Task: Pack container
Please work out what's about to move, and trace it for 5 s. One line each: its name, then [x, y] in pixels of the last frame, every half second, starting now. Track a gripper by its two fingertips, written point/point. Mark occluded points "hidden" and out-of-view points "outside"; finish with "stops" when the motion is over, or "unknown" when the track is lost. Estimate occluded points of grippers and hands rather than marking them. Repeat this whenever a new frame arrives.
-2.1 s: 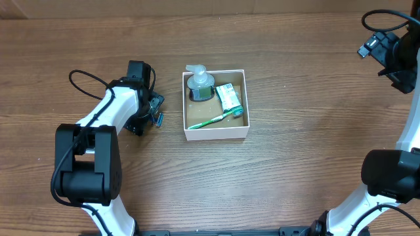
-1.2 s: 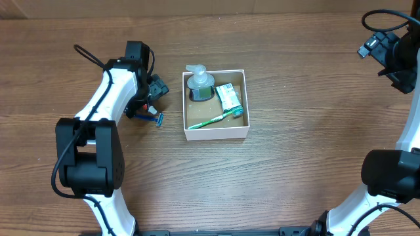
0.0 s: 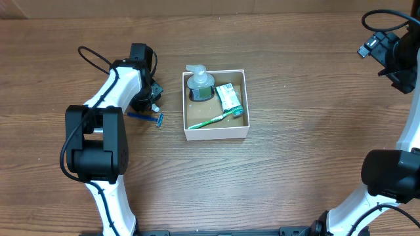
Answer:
small toothpaste tube: [145, 100] [145, 101] [144, 95] [146, 66] [182, 55] [228, 87] [218, 120] [218, 124] stops
robot's left gripper: [145, 106]/[151, 101] [146, 109]/[150, 106] [145, 107]/[150, 104] [137, 72]/[143, 70] [183, 70]/[189, 71] [218, 94]/[224, 98] [210, 117]/[216, 122] [210, 115]/[214, 120] [210, 113]/[221, 123] [149, 88]/[185, 92] [117, 107]/[140, 89]

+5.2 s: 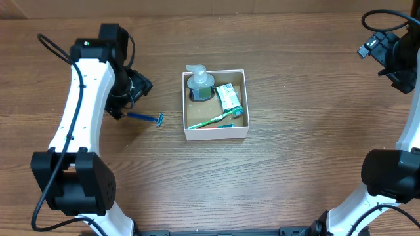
blue disposable razor: [146, 118] [146, 118] [146, 118] [146, 118] [145, 119] [144, 120] [139, 104] [132, 79] [182, 80] [213, 92] [215, 105]
robot's left gripper: [125, 115]/[144, 95] [138, 129]/[151, 108] [138, 130]/[149, 107] [142, 131]/[153, 110] [145, 130]/[153, 120] [147, 126]/[149, 124] [143, 121]/[145, 120] [138, 81]/[140, 81] [191, 88]/[191, 88] [216, 96]/[217, 97] [212, 111]/[215, 115]

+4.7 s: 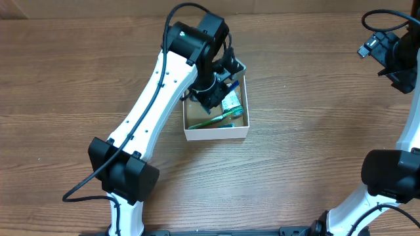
blue disposable razor: [220, 95] [212, 112] [207, 123] stops
robot's left gripper: [216, 103]/[217, 104] [211, 112]/[213, 116] [200, 105]/[218, 127] [165, 83]/[202, 101] [98, 126]/[148, 132] [107, 154]/[148, 152] [131, 156]/[165, 155] [133, 166]/[166, 165] [133, 167]/[166, 166] [133, 132]/[167, 134] [122, 126]/[159, 134]

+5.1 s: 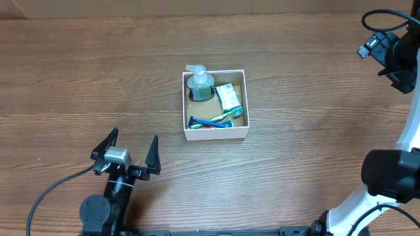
robot's left gripper: [118, 129]/[155, 136] [120, 137]/[155, 141] [114, 138]/[149, 139] stops
robot's right gripper: [363, 59]/[394, 84] [363, 59]/[393, 83] [363, 59]/[394, 83] [363, 59]/[394, 84] [364, 50]/[399, 77] [371, 101]/[414, 125] [341, 83]/[374, 90] [324, 110]/[359, 108] [315, 122]/[347, 123] [298, 132]/[328, 131] [295, 134]/[326, 133]

